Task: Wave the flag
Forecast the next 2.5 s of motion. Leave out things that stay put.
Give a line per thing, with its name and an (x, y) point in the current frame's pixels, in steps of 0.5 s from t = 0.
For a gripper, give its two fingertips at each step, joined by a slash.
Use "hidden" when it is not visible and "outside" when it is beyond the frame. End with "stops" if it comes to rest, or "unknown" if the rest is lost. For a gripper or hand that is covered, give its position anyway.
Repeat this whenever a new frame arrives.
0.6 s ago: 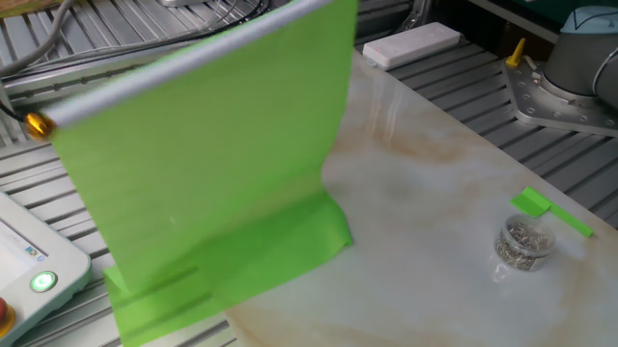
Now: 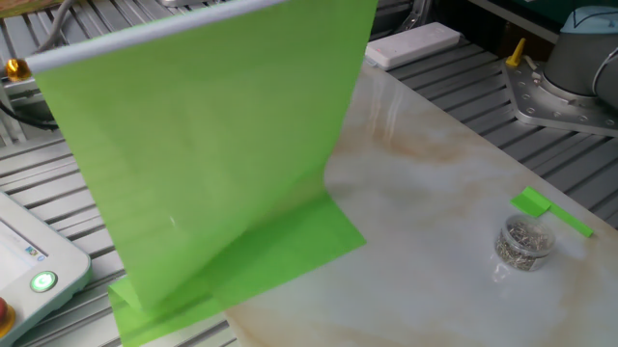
green flag with white pole: (208, 147) (208, 150) (210, 167) (211, 184) (212, 198) (214, 224)
gripper: outside outside outside outside outside (413, 2)/outside

